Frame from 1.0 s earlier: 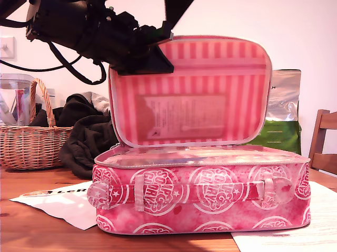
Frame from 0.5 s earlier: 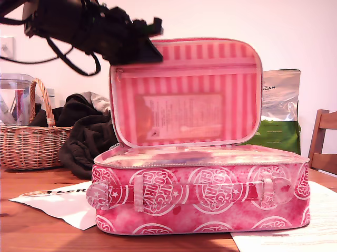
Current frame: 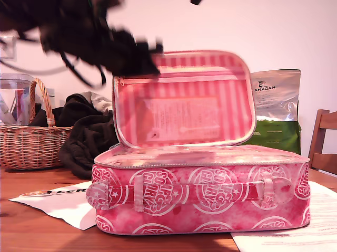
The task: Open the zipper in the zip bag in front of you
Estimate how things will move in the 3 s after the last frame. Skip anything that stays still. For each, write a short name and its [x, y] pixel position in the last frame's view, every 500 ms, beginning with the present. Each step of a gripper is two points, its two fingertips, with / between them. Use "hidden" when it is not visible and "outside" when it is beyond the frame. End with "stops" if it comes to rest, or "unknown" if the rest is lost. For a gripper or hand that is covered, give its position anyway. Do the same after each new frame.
pink patterned zip bag: [195, 149] [196, 161] [198, 170] [199, 180] [201, 189] stops
robot's left gripper: [161, 74]/[161, 74] [150, 101]/[150, 101] [154, 107]/[154, 107] [151, 54]/[151, 54] [140, 62]/[141, 62] [100, 74]/[100, 74] [43, 33]/[44, 33]
robot's right gripper: [193, 3]/[193, 3] [199, 5]/[199, 5] outside [197, 0]/[197, 0] [232, 56]/[232, 56] [279, 45]/[280, 45] outside

